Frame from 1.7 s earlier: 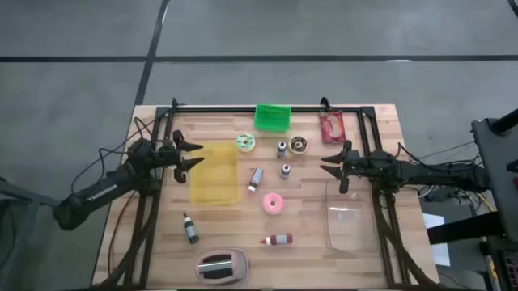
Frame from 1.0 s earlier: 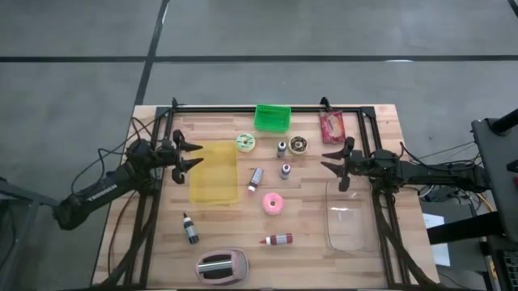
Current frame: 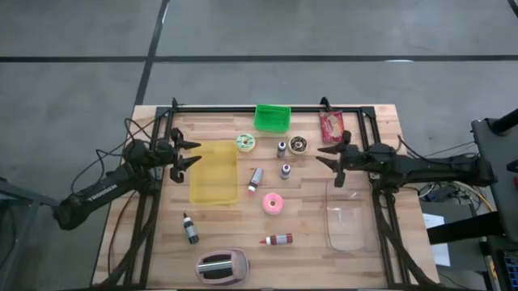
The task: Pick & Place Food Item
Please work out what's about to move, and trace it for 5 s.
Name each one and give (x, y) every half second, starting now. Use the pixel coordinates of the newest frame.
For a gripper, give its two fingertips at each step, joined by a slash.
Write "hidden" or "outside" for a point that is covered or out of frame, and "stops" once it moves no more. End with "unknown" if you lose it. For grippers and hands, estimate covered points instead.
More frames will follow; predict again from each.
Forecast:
robot's right gripper: (313, 157)/(315, 150) (286, 160)/(287, 153) (290, 161)/(291, 154) (288, 172)/(290, 158) (287, 179)/(287, 165) stops

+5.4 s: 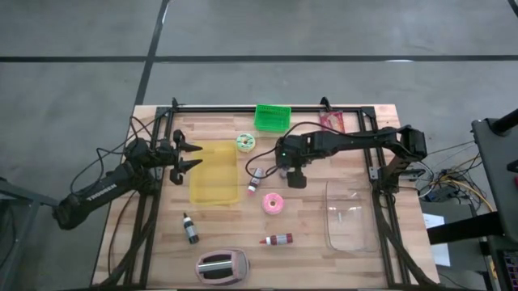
robot's right gripper: (287, 175)/(286, 160) (285, 179)/(284, 164) (284, 182)/(283, 168) (283, 182)/(281, 168) (282, 185)/(280, 172) (281, 184)/(280, 173) (280, 181)/(280, 176) (277, 179)/(276, 174) (268, 166)/(268, 160) (262, 140)/(262, 134) (260, 122)/(260, 116)

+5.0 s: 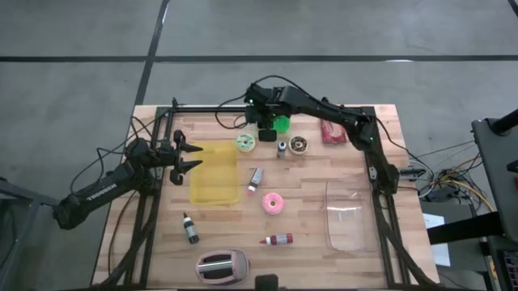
robot's right gripper: (260, 122)/(260, 116) (266, 108)/(267, 103) (267, 109)/(267, 104) (265, 111)/(266, 106) (265, 112)/(265, 107) (264, 115)/(265, 110) (265, 118)/(265, 113) (263, 117)/(263, 112) (263, 117)/(263, 112) (264, 119)/(264, 114) (268, 121)/(268, 116)

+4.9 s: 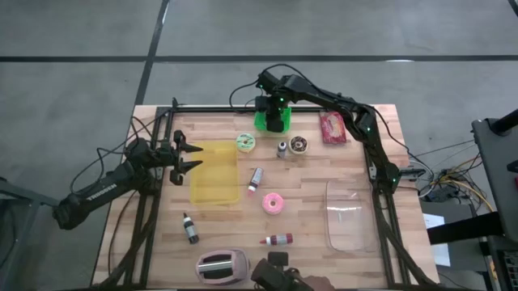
robot's right gripper: (267, 120)/(267, 116) (270, 123)/(270, 119) (270, 126)/(270, 122) (270, 126)/(270, 121) (270, 127)/(270, 121) (270, 127)/(270, 121) (269, 129)/(269, 120) (265, 124)/(264, 114) (259, 119)/(259, 109) (256, 144)/(255, 134) (241, 156)/(239, 145)

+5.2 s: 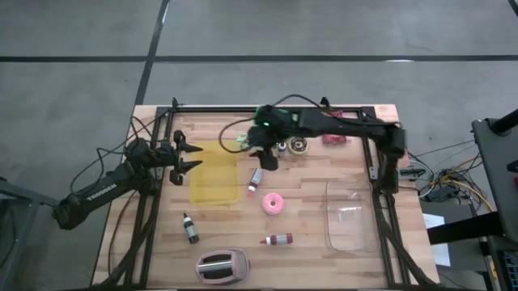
robot's right gripper: (252, 156)/(250, 145) (285, 151)/(287, 141) (291, 153)/(292, 143) (287, 144)/(288, 135) (283, 145)/(284, 136) (282, 146)/(282, 137) (281, 150)/(281, 141) (281, 152)/(281, 143) stops

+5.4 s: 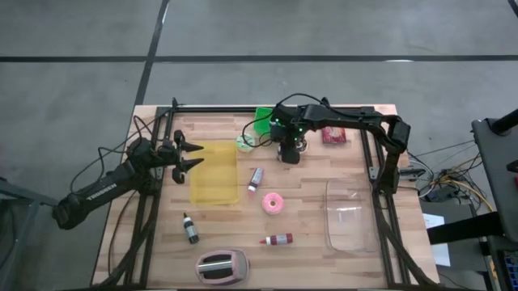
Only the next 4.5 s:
small dark bottle with white cap: (282, 151) (282, 145) hidden hidden hidden hidden (282, 124) stops
robot's right gripper: (280, 152)/(280, 148) (280, 143)/(280, 138) (281, 129)/(282, 124) (285, 117)/(286, 113) (283, 123)/(284, 119) stops

